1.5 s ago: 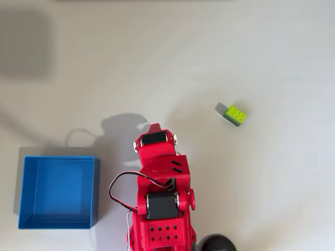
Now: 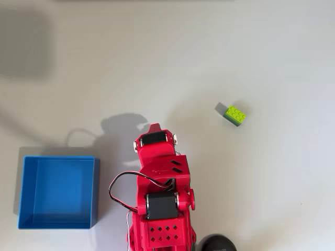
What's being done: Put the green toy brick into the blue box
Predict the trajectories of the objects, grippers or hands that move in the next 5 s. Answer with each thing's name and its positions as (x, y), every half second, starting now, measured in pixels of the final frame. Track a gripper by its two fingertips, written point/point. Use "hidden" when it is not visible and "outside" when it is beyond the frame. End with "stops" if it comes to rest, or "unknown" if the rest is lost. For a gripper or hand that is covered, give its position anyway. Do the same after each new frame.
green toy brick: (234, 116) (234, 116) (234, 116) (234, 116) hidden hidden hidden hidden hidden hidden (49, 177)
red robot gripper: (154, 124)/(155, 131) (154, 124)/(155, 130) (153, 123)/(154, 130) (182, 110)/(181, 120) (212, 102)/(205, 118) (241, 96)/(227, 120) (248, 98)/(233, 121) (230, 108)/(225, 118) (179, 107)/(178, 117) (96, 146)/(102, 153) (41, 175)/(54, 182)

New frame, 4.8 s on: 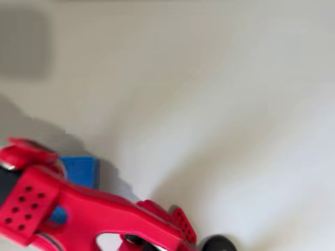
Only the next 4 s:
green toy brick: hidden (46, 180) (59, 186) (69, 188) stops
red robot gripper: (46, 169)/(57, 175) (36, 178)/(52, 185) (29, 179)/(52, 187) (55, 141)/(72, 152) (120, 94)/(123, 106) (152, 94)/(154, 107) (155, 119)/(157, 127) (155, 125)/(156, 131) (155, 123)/(156, 129)

